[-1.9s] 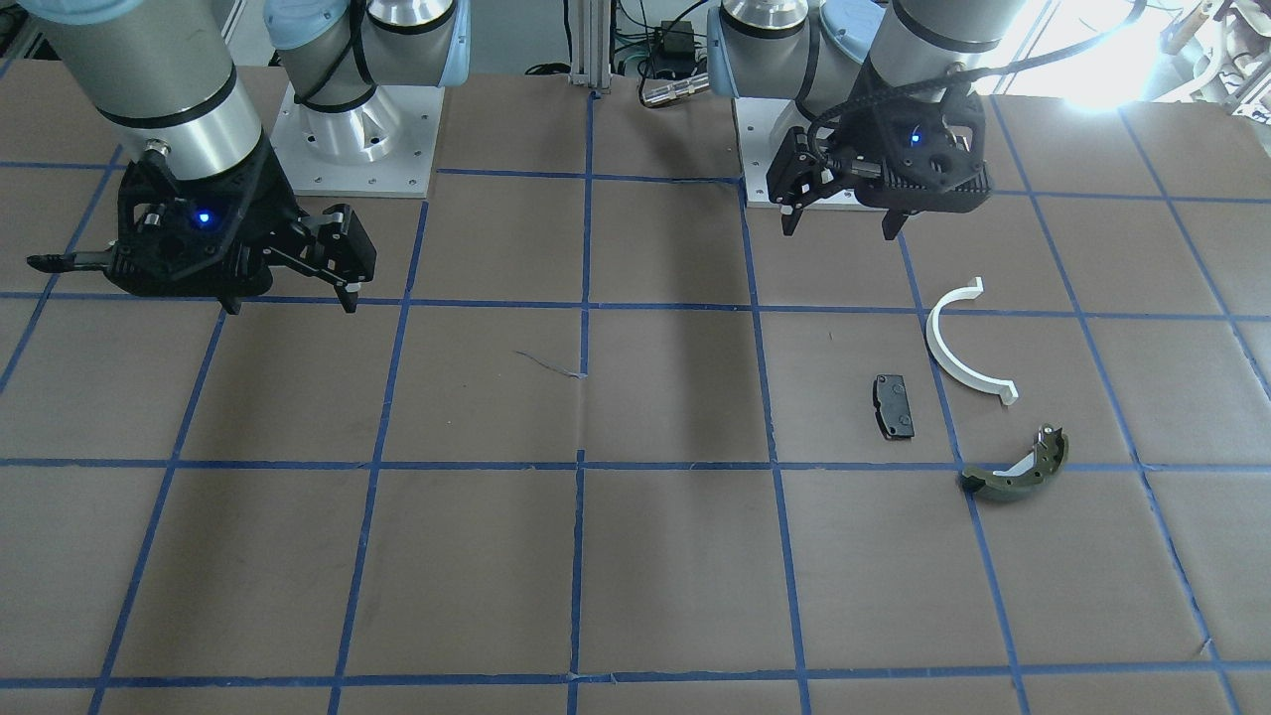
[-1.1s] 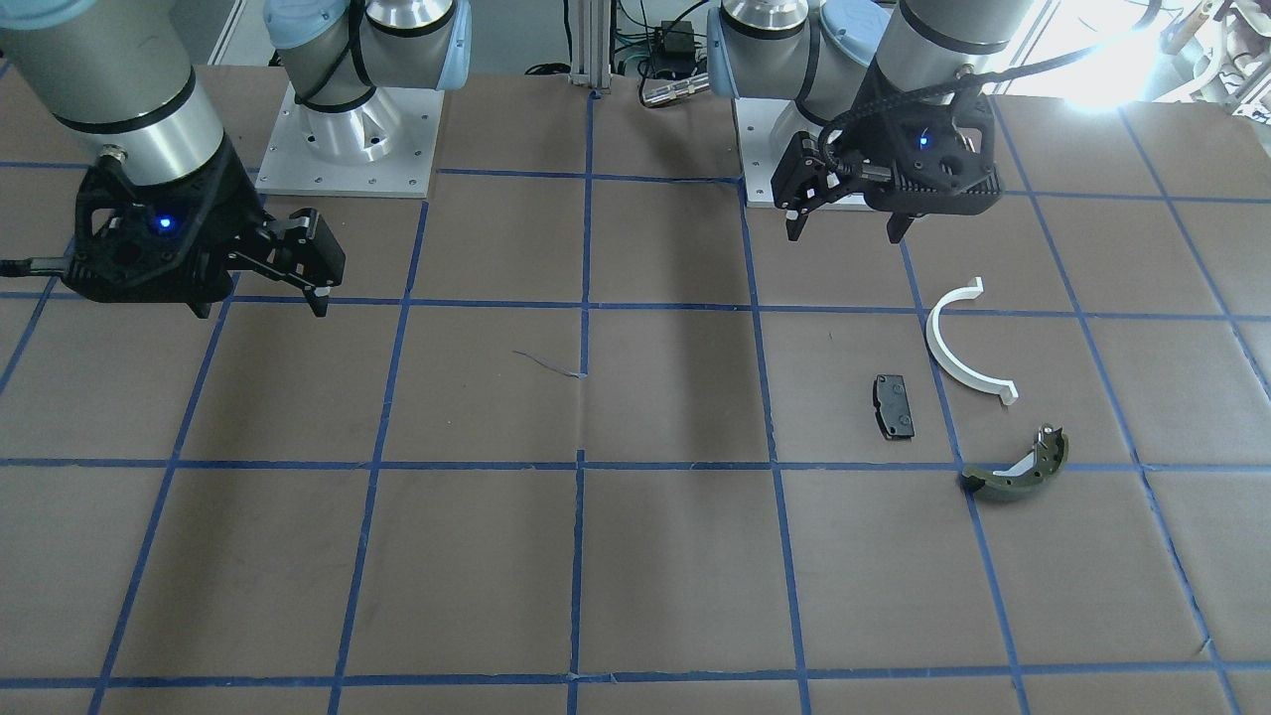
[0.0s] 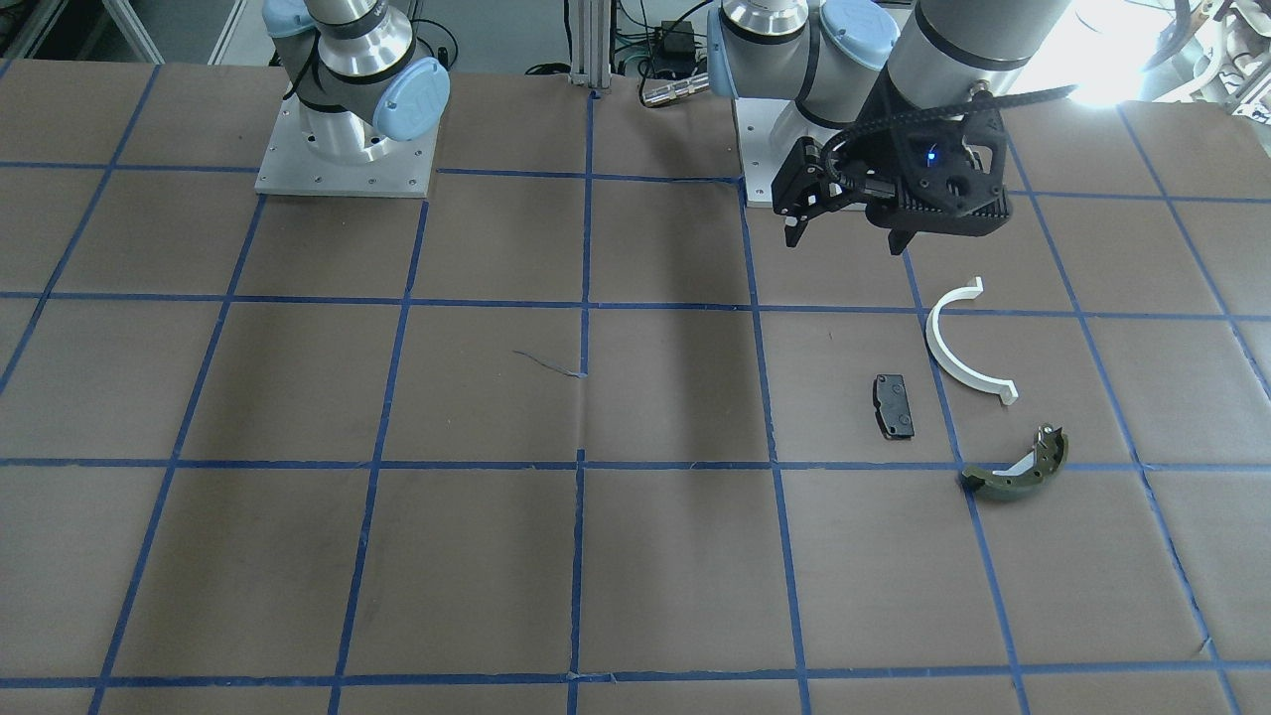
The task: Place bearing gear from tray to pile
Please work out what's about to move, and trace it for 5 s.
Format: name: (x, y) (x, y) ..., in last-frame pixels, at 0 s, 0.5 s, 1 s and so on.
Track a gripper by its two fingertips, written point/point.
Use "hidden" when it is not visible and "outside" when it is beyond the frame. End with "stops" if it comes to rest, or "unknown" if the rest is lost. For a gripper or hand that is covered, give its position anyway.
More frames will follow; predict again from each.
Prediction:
robot's right gripper: outside outside outside outside outside outside outside outside outside (76, 458)/(56, 459) (352, 461)/(334, 459)

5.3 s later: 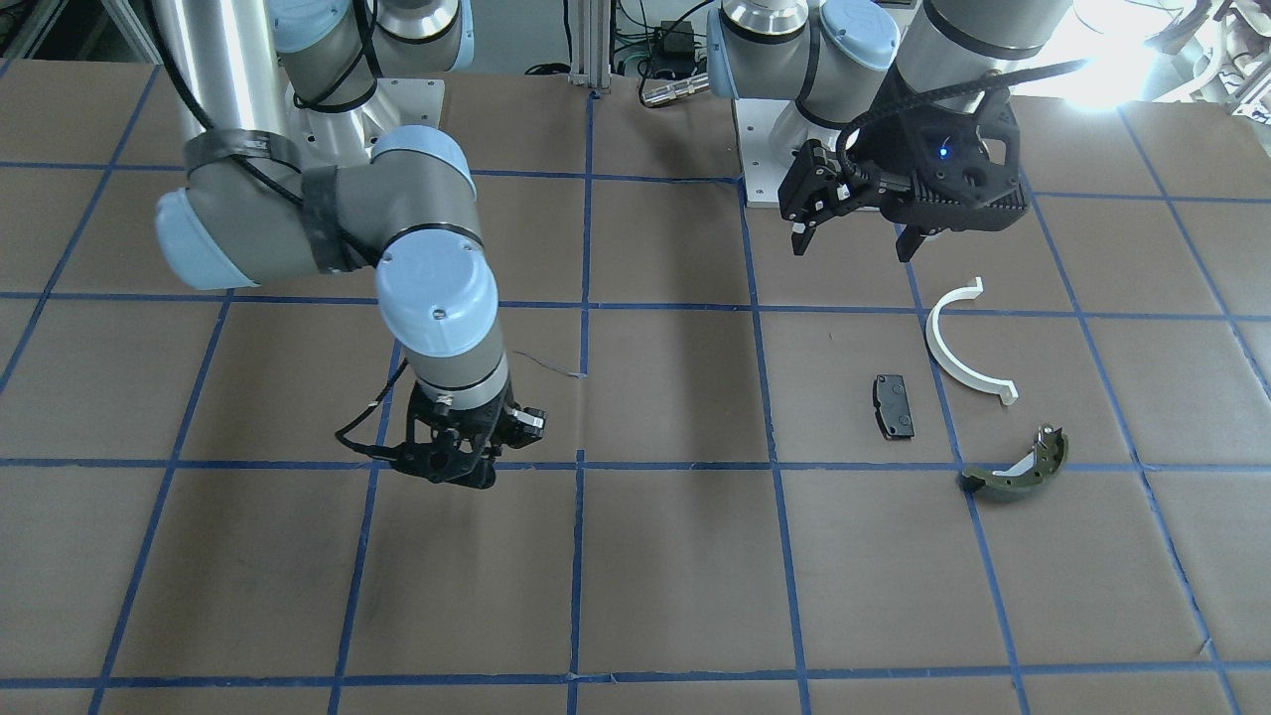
robot's left gripper: (895, 256)/(800, 251) (903, 257)/(808, 252) (926, 270)/(833, 268) (885, 329)/(797, 331) (756, 396)/(675, 398) (670, 424)/(596, 427) (642, 423)/(574, 424) (623, 434)/(574, 435) (613, 442)/(578, 442) (609, 452)/(591, 452) (676, 469)/(657, 468)
robot's right gripper: (496, 444)/(479, 440) (600, 425)/(585, 421) (615, 425)/(581, 417) (535, 453)/(460, 442) (304, 469)/(217, 465) (107, 437)/(12, 443) outside outside outside outside outside

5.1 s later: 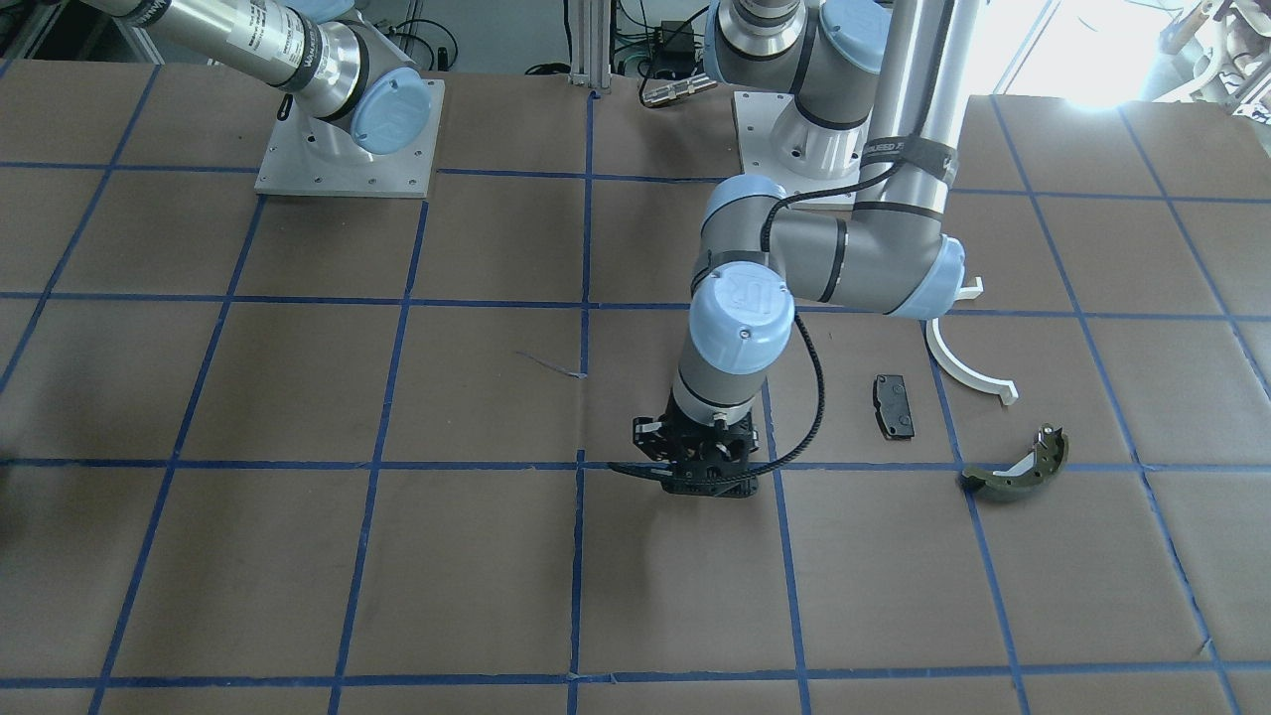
robot's left gripper: (691, 470)/(672, 469) (820, 462)/(801, 460) (937, 441)/(918, 439) (941, 421)/(924, 419) (950, 423)/(923, 420) (982, 422)/(913, 414) (995, 388)/(913, 379) (998, 318)/(908, 314) (949, 269)/(854, 261) (905, 249)/(812, 241) (900, 248)/(808, 239)
robot's right gripper: outside outside outside outside (39, 401)/(16, 404) (238, 383)/(216, 383) (436, 396)/(415, 394) (565, 405)/(546, 403) (631, 405)/(613, 403) (653, 410)/(607, 406) (581, 403)/(507, 397)

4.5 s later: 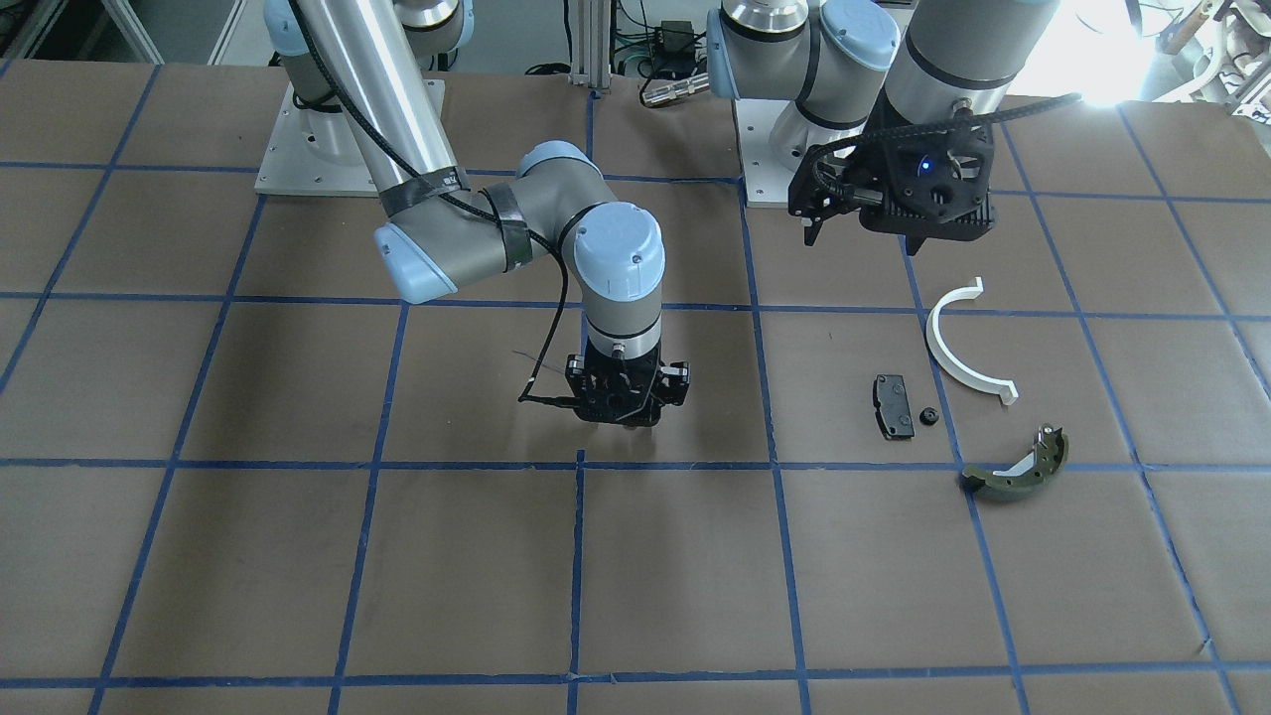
robot's left gripper: (904, 249)/(812, 240) (900, 248)/(808, 239) (884, 279)/(794, 270) (803, 372)/(725, 362) (723, 397)/(653, 390) (680, 412)/(613, 407) (666, 418)/(609, 414) (642, 420)/(622, 419) (656, 425)/(638, 423) (769, 423)/(750, 421) (891, 408)/(873, 405)
robot's right gripper: (653, 410)/(606, 405) (577, 402)/(502, 397) (398, 341)/(309, 344) (352, 221)/(250, 225) (332, 264)/(221, 270) (327, 268)/(216, 274) (323, 256)/(211, 261) (323, 247)/(211, 251) stops

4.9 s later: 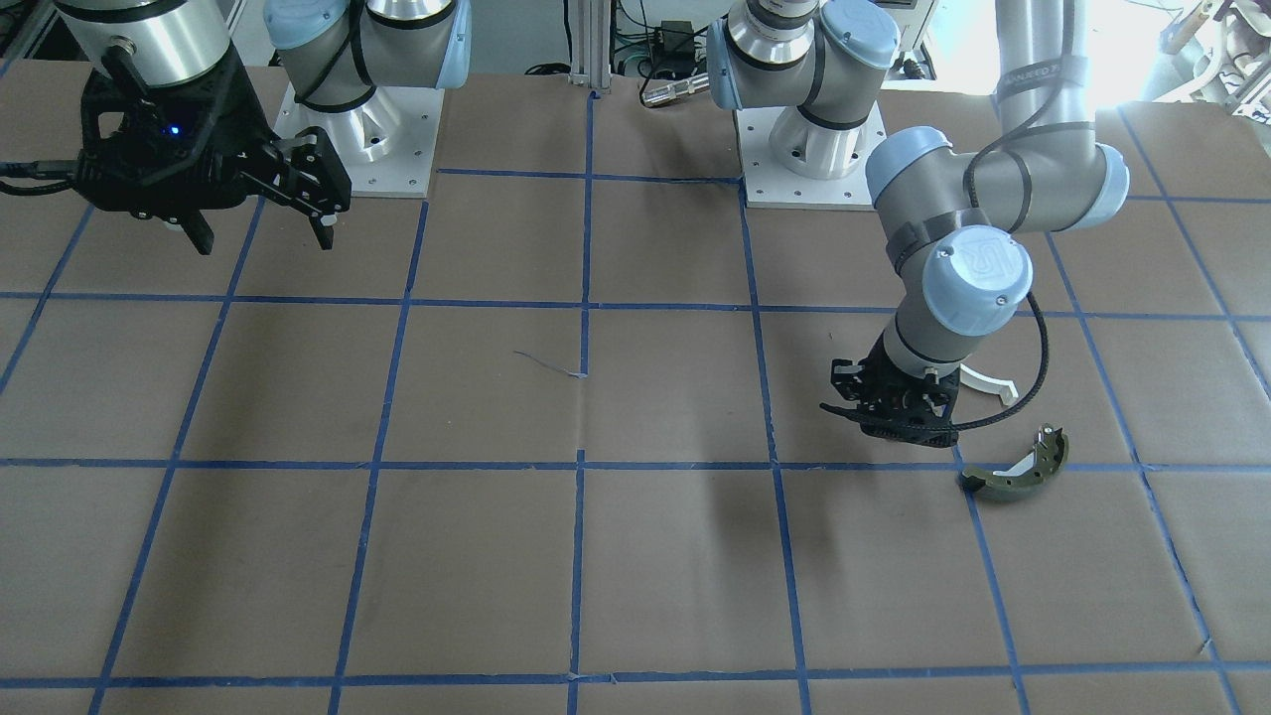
robot's left gripper: (877, 411)/(858, 408) (935, 391)/(918, 386) (924, 377)/(908, 373) (940, 382)/(904, 372) (970, 384)/(900, 365) (903, 361)/(822, 350) (837, 294)/(743, 284) (852, 267)/(754, 259) (880, 269)/(782, 262) stops
robot's right gripper: (324, 240)/(212, 244) (320, 241)/(208, 244) (319, 241)/(207, 244) (320, 243)/(207, 246) (320, 243)/(207, 246) (321, 240)/(208, 244) (329, 232)/(220, 235) (346, 228)/(244, 232) (348, 235)/(246, 238) (340, 239)/(236, 242) (325, 250)/(216, 253)

